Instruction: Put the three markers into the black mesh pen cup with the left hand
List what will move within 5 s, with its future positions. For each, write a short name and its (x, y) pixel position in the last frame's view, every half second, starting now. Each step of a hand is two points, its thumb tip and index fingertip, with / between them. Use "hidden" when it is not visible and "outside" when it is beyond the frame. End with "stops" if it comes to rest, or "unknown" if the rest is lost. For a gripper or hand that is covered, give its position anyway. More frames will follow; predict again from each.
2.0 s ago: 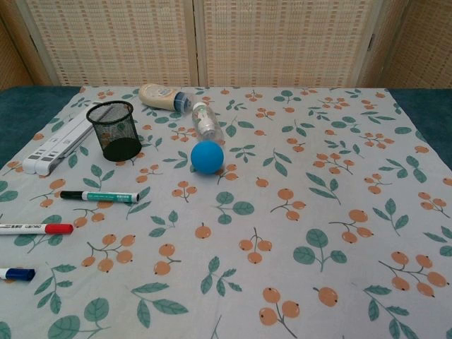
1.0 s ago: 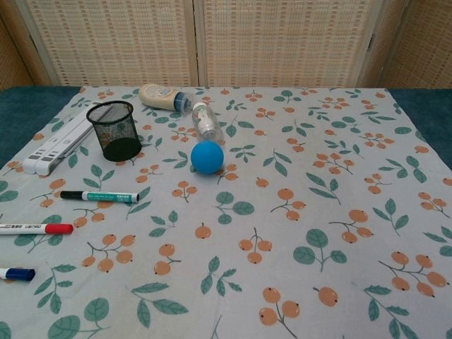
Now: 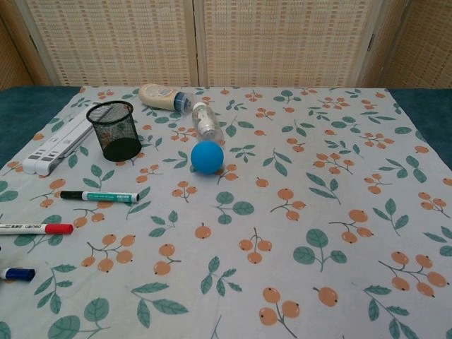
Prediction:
blue-capped marker: (14, 274) (14, 274) (14, 274) (12, 278) (12, 277) (10, 275) hidden hidden (101, 54) (111, 69) (117, 110)
left robot hand: outside (0, 282)/(12, 260) (0, 284)/(20, 261) (0, 284)/(19, 263) (0, 283)/(13, 268) (0, 281)/(7, 266) outside outside (97, 44)/(101, 25) (107, 59)/(111, 41) (115, 69)/(128, 53)

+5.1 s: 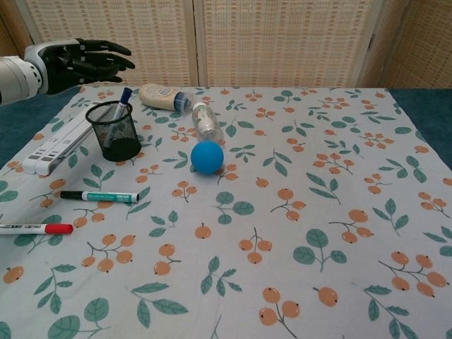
red-capped marker: (33, 229) (33, 229) (33, 229) (33, 229) (33, 229) (33, 229) (34, 229) (33, 230) (25, 205) (49, 144) (96, 69)
left robot hand: (116, 70)/(130, 54) (112, 66)/(122, 50) outside (76, 226)/(95, 196) (65, 232)/(84, 205) (53, 234)/(71, 211) (48, 233)/(63, 217) (46, 234)/(59, 222) (32, 209)/(45, 197) (50, 141)/(61, 128) (94, 56)/(103, 41)

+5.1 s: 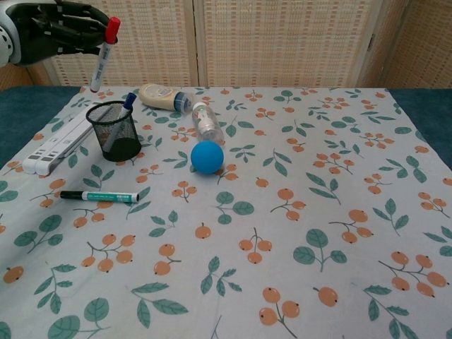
red-capped marker: (105, 54) (114, 79) (127, 89) (116, 121) stops
green marker with black cap: (100, 196) (100, 196) (100, 196) (100, 196) (100, 196) (100, 196) (100, 196) (100, 196) (100, 196) (98, 196) (80, 177)
left robot hand: (103, 39)/(111, 24) (118, 63)/(123, 54) (133, 73)/(137, 66) (117, 76)/(131, 57) (64, 100)/(81, 75) (82, 192)/(100, 164) (121, 201)/(136, 176) (121, 202)/(136, 179) (121, 204)/(135, 184) (116, 205)/(130, 192) (97, 185)/(109, 173)

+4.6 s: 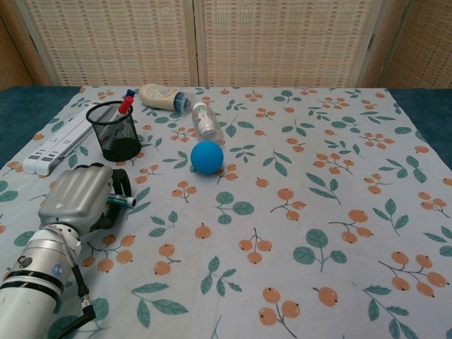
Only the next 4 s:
green marker with black cap: (98, 196) (75, 172) (64, 107) (74, 58) (96, 63) (108, 80) (110, 86) (112, 102) (114, 118)
left robot hand: (115, 206)/(129, 194) (92, 180)/(104, 168) (72, 105)/(81, 87) (71, 44)/(76, 27) (90, 45)/(94, 32) (105, 63)/(109, 50) (107, 60)/(115, 47) (101, 58)/(113, 44) (95, 57)/(109, 43)

